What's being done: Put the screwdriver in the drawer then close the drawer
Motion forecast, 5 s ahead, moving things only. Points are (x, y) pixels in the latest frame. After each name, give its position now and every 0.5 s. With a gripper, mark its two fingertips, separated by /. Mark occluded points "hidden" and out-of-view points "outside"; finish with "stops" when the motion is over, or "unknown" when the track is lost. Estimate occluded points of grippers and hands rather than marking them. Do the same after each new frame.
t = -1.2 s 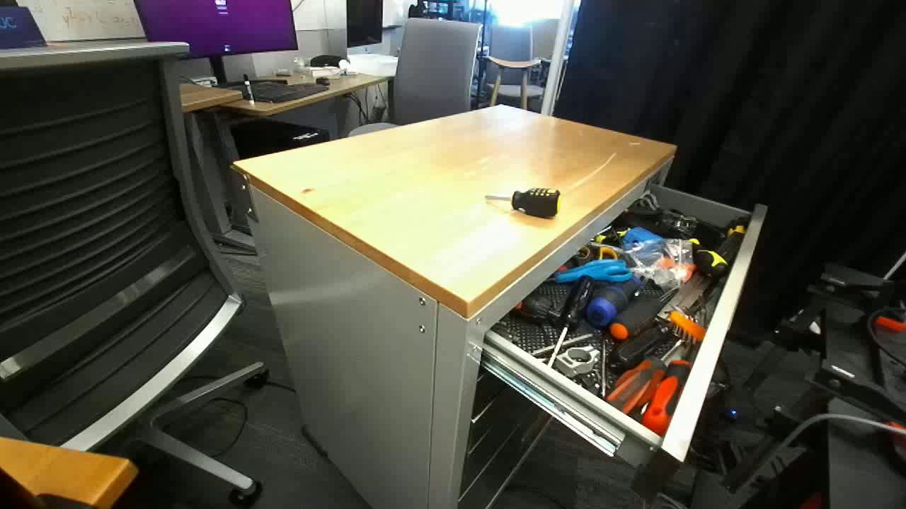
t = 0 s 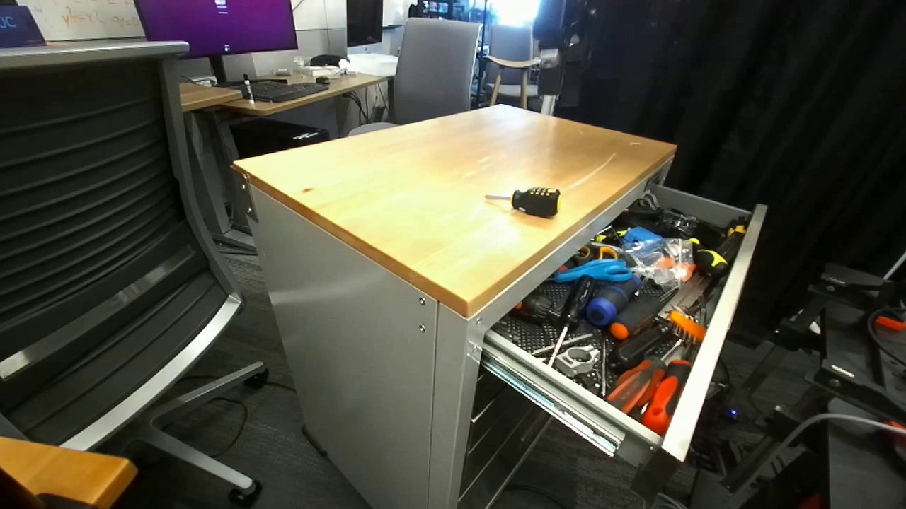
stubby black and yellow screwdriver: (529, 202) (529, 202) (529, 202) (536, 200) (589, 204) (636, 247) (638, 284) (638, 284) (638, 284) (632, 281) (612, 271)
metal tool drawer: (636, 311) (636, 311) (636, 311) (636, 311) (636, 311) (636, 311) (636, 311) (636, 311) (636, 311) (628, 308) (606, 298)
gripper: (569, 106)/(551, 98) (536, 171)/(516, 179) (534, 209)/(518, 222) (523, 205)/(516, 213) (577, 204)/(568, 214) (643, 220)/(632, 232) (655, 217)/(627, 234) (722, 260)/(694, 273) (780, 283)/(754, 303) (766, 301)/(759, 311) (718, 293)/(718, 293)

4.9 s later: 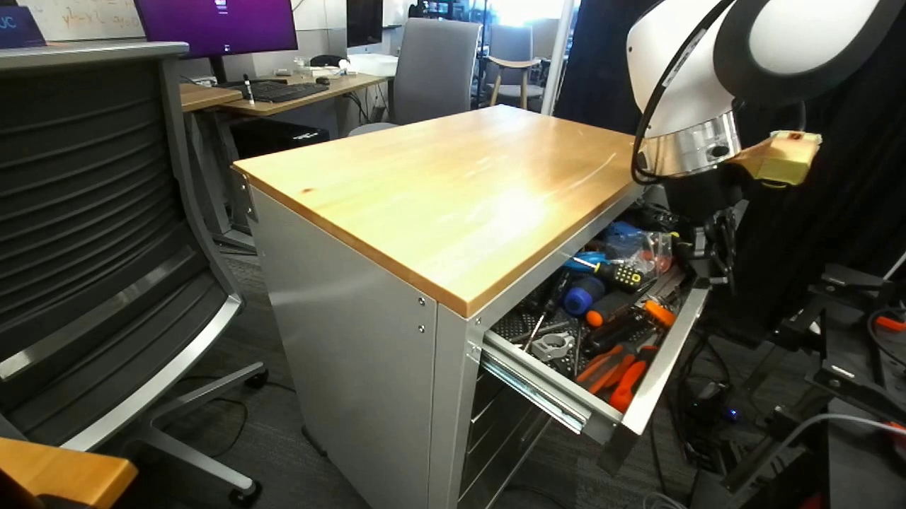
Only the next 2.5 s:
stubby black and yellow screwdriver: (619, 274) (578, 256) hidden hidden hidden hidden
metal tool drawer: (613, 301) (565, 281) (531, 266) (522, 263) stops
gripper: (725, 296)/(725, 296) (666, 282)/(666, 282) (612, 281)/(612, 282) (592, 264)/(592, 265) (582, 244)/(581, 247) (574, 182)/(568, 208)

